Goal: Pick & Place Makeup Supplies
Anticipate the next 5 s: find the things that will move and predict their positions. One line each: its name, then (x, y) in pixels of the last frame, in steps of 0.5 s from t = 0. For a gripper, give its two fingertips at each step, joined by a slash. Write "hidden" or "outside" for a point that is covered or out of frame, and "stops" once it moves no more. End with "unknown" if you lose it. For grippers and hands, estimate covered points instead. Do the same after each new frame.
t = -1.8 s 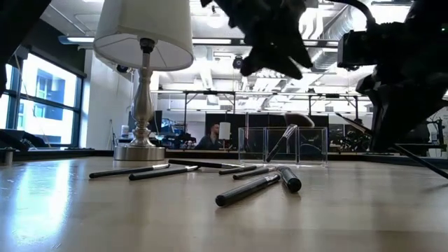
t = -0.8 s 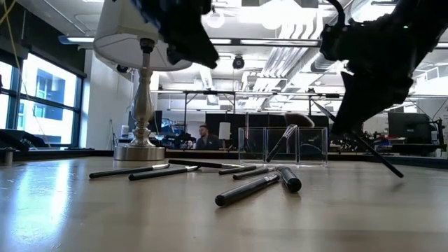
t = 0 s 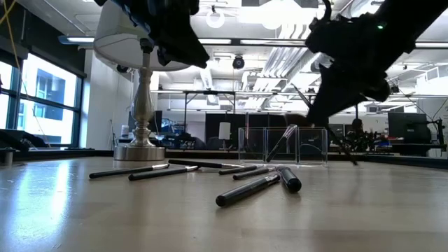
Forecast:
long thin black makeup brush: (325, 125) (305, 118) (300, 108) (310, 99) (322, 99) (320, 83) (317, 87) (314, 97) (311, 107) (310, 109) (309, 119)
robot's left gripper: (207, 65)/(208, 58) (176, 78)/(177, 70) (178, 74)/(179, 67) stops
robot's right gripper: (307, 119)/(308, 120) (291, 108)/(292, 109) (285, 99)/(286, 99) (295, 91)/(296, 92) (307, 94)/(308, 94) (314, 69)/(315, 70) (308, 91)/(308, 91) (304, 103)/(304, 104) (304, 103)/(305, 104) (303, 103)/(304, 105) (296, 106)/(300, 109)

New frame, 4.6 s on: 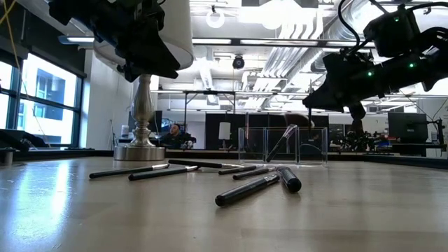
long thin black makeup brush: (310, 109) (308, 122) (307, 134) (306, 139) stops
black makeup brush with silver ferrule: (206, 165) (206, 165) (206, 165) (206, 165) (206, 165) (206, 165) (206, 165) (206, 164) (204, 164) (202, 163) (205, 132)
robot's left gripper: (179, 74)/(180, 66) (178, 74)/(180, 66) (178, 74)/(180, 65) (178, 74)/(179, 66) (176, 108)/(178, 103) (203, 121)/(206, 119) (209, 142)/(213, 142) (214, 152)/(217, 153) (206, 172)/(208, 175) (204, 175)/(204, 175) (214, 133)/(215, 133)
robot's right gripper: (302, 103)/(305, 105) (293, 104)/(298, 107) (286, 77)/(290, 84) (324, 75)/(324, 76) (348, 77)/(348, 78) (356, 76)/(356, 76) (360, 74)/(360, 74) (362, 75)/(362, 75) (360, 74)/(360, 75) (355, 74)/(355, 74) (356, 74)/(356, 75)

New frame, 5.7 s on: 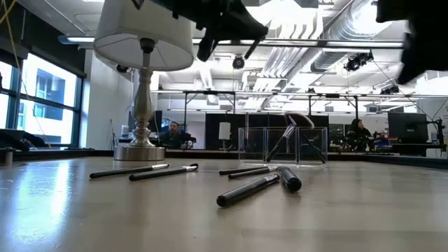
black makeup brush with silver ferrule: (258, 41) (266, 43) (264, 67) (262, 91) (262, 116) (262, 134) (262, 139) stops
robot's left gripper: (267, 34)/(268, 33) (269, 43)/(270, 42) (258, 82)/(259, 81) (258, 89)/(259, 88) (262, 106)/(262, 106) (261, 116)/(267, 114) (263, 107)/(269, 104) (272, 72)/(278, 71) (251, 69)/(259, 65) (205, 87)/(211, 85) (171, 116)/(172, 115)
robot's right gripper: (402, 85)/(402, 85) outside (430, 112)/(430, 112) (423, 111)/(422, 111) (417, 115)/(417, 115) (409, 117)/(409, 117) (409, 117)/(409, 117) (408, 116)/(408, 117) (407, 116)/(407, 117) (395, 105)/(395, 105) (366, 94)/(366, 94)

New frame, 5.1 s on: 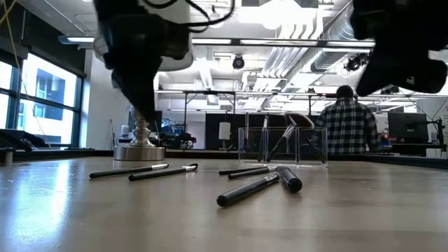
thick black makeup brush: (290, 178) (290, 178) (290, 178) (290, 178) (293, 178) (311, 177) (320, 167) (334, 125) (339, 109) (323, 107) (311, 108)
robot's left gripper: (154, 121)/(155, 120) (113, 113)/(113, 113) (92, 113)/(92, 113) (87, 115)/(87, 115) (88, 115)/(87, 114) (91, 115)/(91, 115) (93, 115)/(93, 115) (102, 111)/(101, 110) (122, 109)/(122, 109) (144, 104)/(144, 104) (143, 105)/(143, 105)
robot's right gripper: (355, 94)/(355, 94) (311, 102)/(311, 102) (291, 110)/(291, 110) (287, 152)/(308, 153) (287, 177)/(307, 178) (294, 178)/(299, 178) (289, 172)/(294, 172) (315, 115)/(319, 115) (316, 97)/(318, 99) (308, 79)/(309, 81) (305, 103)/(306, 104)

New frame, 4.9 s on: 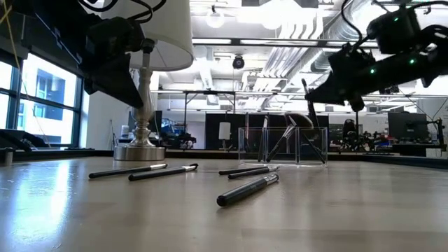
thick black makeup brush: (311, 106) (311, 116) (310, 125) (305, 137) stops
robot's left gripper: (143, 105)/(143, 105) (143, 105)/(143, 105) (143, 105)/(143, 105) (143, 105)/(143, 105) (157, 89)/(157, 89) (155, 89)/(156, 84) (164, 108)/(168, 96) (197, 110)/(202, 105) (197, 114)/(202, 109) stops
robot's right gripper: (306, 98)/(307, 99) (304, 113)/(306, 115) (303, 112)/(305, 115) (301, 88)/(303, 93) (289, 41)/(289, 41) (278, 68)/(279, 68) (316, 102)/(316, 102) (324, 108)/(324, 108) (315, 101)/(315, 101) (298, 119)/(298, 119) (279, 153)/(279, 153)

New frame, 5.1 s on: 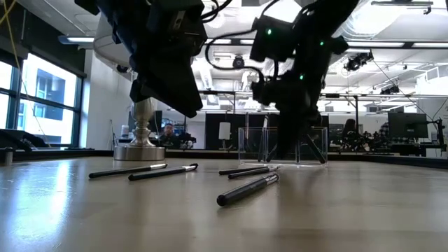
robot's left gripper: (195, 115)/(200, 108) (184, 119)/(190, 112) (180, 121)/(185, 114) (177, 123)/(181, 116) (156, 131)/(158, 125) (149, 132)/(151, 125) stops
robot's right gripper: (280, 158)/(280, 158) (276, 160)/(276, 160) (275, 159)/(275, 159) (281, 112)/(281, 112) (271, 142)/(271, 142) (270, 161)/(270, 161) (271, 163)/(271, 163) (281, 158)/(281, 158) (284, 165)/(284, 165) (286, 165)/(286, 165) (285, 160)/(285, 160)

